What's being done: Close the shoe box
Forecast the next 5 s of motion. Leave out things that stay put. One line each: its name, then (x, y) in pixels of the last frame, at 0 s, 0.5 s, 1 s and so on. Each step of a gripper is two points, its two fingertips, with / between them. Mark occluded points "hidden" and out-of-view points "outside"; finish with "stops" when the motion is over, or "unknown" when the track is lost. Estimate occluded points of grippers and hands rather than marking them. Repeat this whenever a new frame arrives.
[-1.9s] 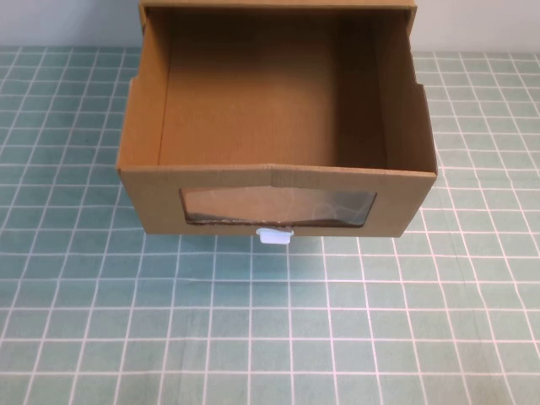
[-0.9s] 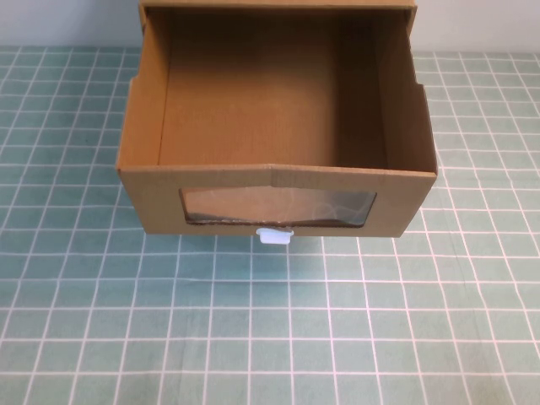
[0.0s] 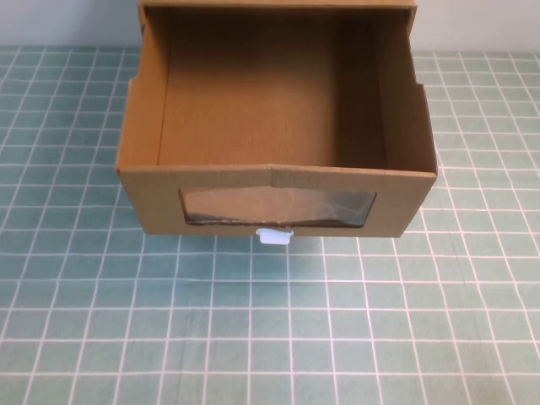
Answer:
brown cardboard shoe box drawer: (277, 123) (277, 123) (277, 123) (277, 123) (277, 123) (277, 123) (277, 123) (277, 123) (277, 123) (279, 110) (279, 89)
right gripper: outside outside outside outside outside outside outside outside (316, 226)/(311, 211) (280, 166)/(278, 153) (278, 98)/(277, 85)

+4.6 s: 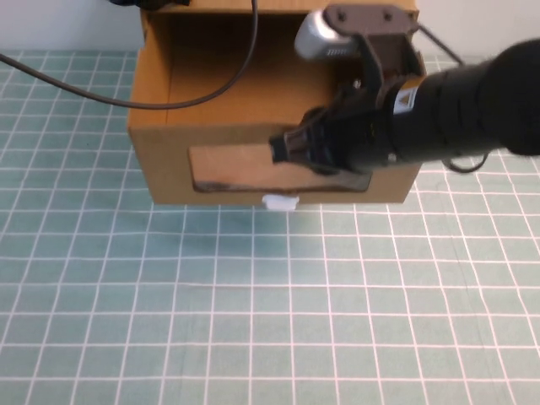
brown cardboard shoe box drawer: (280, 107) (279, 84) (275, 68) (273, 67) (273, 67) (273, 62) (273, 57) stops
left gripper: (187, 4)/(189, 0) (190, 9)/(194, 3) (190, 9)/(194, 3) (190, 8)/(194, 2) (190, 8)/(194, 2) outside outside outside outside outside (3, 343)/(2, 336)
right gripper: (275, 155)/(273, 142) (279, 84)/(278, 71) (273, 50)/(272, 37) (268, 54)/(267, 41) (262, 36)/(262, 23) (304, 29)/(304, 15) (346, 22)/(346, 7) outside outside outside (521, 379)/(530, 365)

